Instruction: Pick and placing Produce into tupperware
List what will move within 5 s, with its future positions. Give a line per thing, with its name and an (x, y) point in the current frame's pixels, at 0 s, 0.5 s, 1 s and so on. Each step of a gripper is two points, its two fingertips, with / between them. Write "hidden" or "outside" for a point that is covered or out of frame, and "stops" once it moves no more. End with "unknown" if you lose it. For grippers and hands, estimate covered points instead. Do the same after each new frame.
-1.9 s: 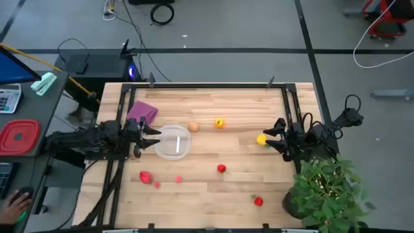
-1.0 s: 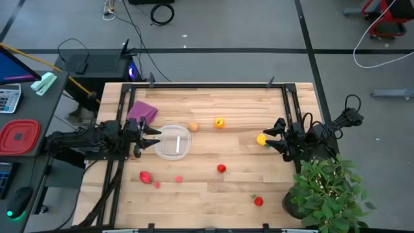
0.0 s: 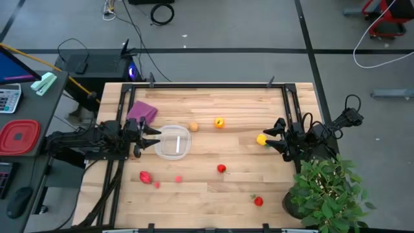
robot's left gripper: (162, 133)/(161, 141) (162, 133)/(161, 141) (161, 130)/(161, 138) (155, 126)/(153, 133) (157, 121)/(156, 127) (148, 156)/(150, 161) (140, 171)/(142, 181) (141, 172)/(139, 183) (146, 169)/(142, 180) (147, 172)/(143, 184) (148, 173)/(143, 185)

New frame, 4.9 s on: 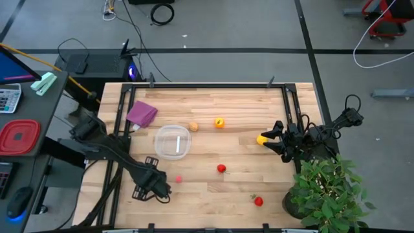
pink-red toy dragon fruit: hidden hidden (136, 175) (132, 170) hidden hidden (176, 135) (177, 137) hidden hidden (177, 137)
robot's left gripper: (147, 174)/(143, 185) (145, 172)/(141, 183) (140, 170)/(136, 179) (137, 163)/(134, 172) (166, 139)/(164, 147) (177, 135)/(179, 144) (179, 132)/(181, 143) (179, 133)/(183, 143) (183, 143)/(186, 152) (181, 174)/(181, 185) (178, 174)/(178, 183)

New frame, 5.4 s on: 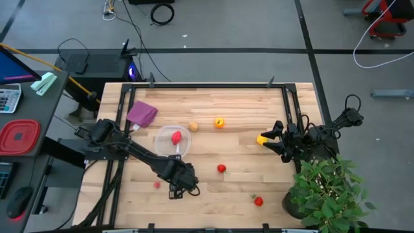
robot's left gripper: (179, 174)/(179, 184) (179, 174)/(179, 184) (178, 175)/(178, 183) (171, 160)/(170, 164) (176, 145)/(177, 149) (180, 143)/(180, 149) (183, 141)/(182, 150) (184, 142)/(184, 149) (184, 142)/(184, 148) (184, 143)/(184, 149) (187, 153)/(188, 159)
robot's right gripper: (263, 144)/(261, 135) (263, 144)/(261, 135) (262, 144)/(260, 135) (262, 144)/(260, 135) (262, 145)/(260, 136) (262, 145)/(260, 136) (262, 145)/(260, 136) (266, 131)/(266, 124) (261, 137)/(266, 129) (262, 142)/(268, 135) (262, 141)/(268, 134)

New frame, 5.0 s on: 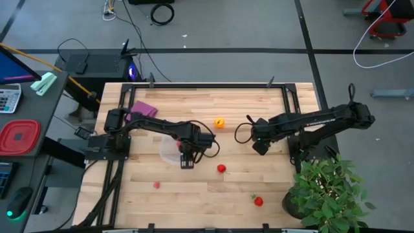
yellow toy pineapple: hidden hidden hidden hidden (264, 140) (263, 140) (226, 131) (204, 139) (183, 148) (184, 146) (181, 151)
robot's left gripper: (187, 153)/(188, 159) (187, 154)/(187, 160) (187, 166)/(188, 173) (183, 179)/(184, 186) (179, 186)/(179, 194) (176, 189)/(176, 195) (170, 190)/(171, 194) (159, 188)/(160, 193) (149, 190)/(153, 198) stops
robot's right gripper: (262, 141)/(268, 134) (266, 143)/(272, 135) (261, 143)/(266, 135) (260, 142)/(266, 134) (260, 143)/(266, 135) (259, 141)/(264, 135) (221, 136)/(223, 130) (195, 151)/(196, 142) (181, 153)/(182, 144) (183, 149)/(184, 141) (185, 155)/(186, 144)

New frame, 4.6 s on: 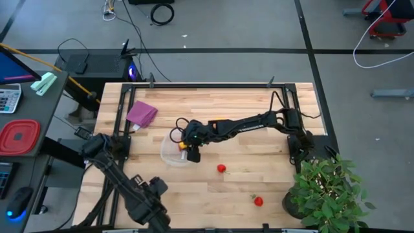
clear plastic container: (179, 148) (179, 148) (179, 148) (179, 148) (179, 148) (179, 148) (179, 148) (179, 148) (179, 148) (190, 138) (193, 136)
pink-red toy dragon fruit: (183, 144) (180, 138) (180, 138) (180, 138) (180, 138) (180, 138) (180, 138) (180, 138) (180, 138) (192, 129) hidden
yellow toy pineapple: (184, 145) (180, 153) (182, 153) (182, 153) (182, 153) (182, 153) (182, 153) (182, 153) (182, 153) hidden (192, 142)
round pale orange fruit: hidden (193, 127) (193, 127) (193, 127) (193, 127) (193, 127) (193, 127) (193, 127) (193, 127) (195, 118) hidden
robot's left gripper: (145, 190)/(151, 197) (146, 189)/(153, 196) (145, 188)/(154, 196) (151, 186)/(158, 194) (153, 184)/(158, 193) (152, 181)/(155, 190) (157, 181)/(160, 189) (154, 182)/(157, 189) (151, 175)/(151, 177) (174, 142)/(175, 144) (191, 136)/(191, 138)
robot's right gripper: (183, 150)/(184, 141) (184, 154)/(185, 143) (196, 145)/(195, 133) (235, 122)/(235, 109) (248, 116)/(251, 103) (244, 121)/(247, 109) (243, 117)/(247, 105) stops

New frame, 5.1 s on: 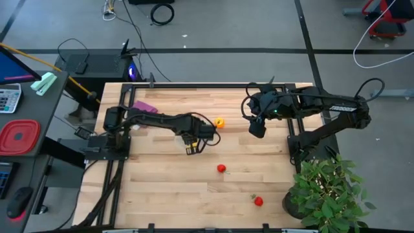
robot's left gripper: (190, 134)/(191, 137) (195, 130)/(195, 138) (196, 130)/(198, 138) (214, 134)/(216, 141) (224, 146)/(224, 155) (222, 158)/(222, 167) (223, 157)/(222, 167) (223, 157)/(222, 167) (223, 157)/(222, 167) (222, 158)/(222, 166) (213, 159)/(214, 167)
robot's right gripper: (244, 117)/(248, 105) (244, 117)/(249, 105) (247, 122)/(253, 112) (259, 152)/(264, 143) (260, 189)/(265, 180) (258, 196)/(263, 187) (261, 205)/(266, 196) (257, 207)/(262, 199) (256, 207)/(261, 199) (255, 204)/(259, 197) (255, 203)/(258, 197)

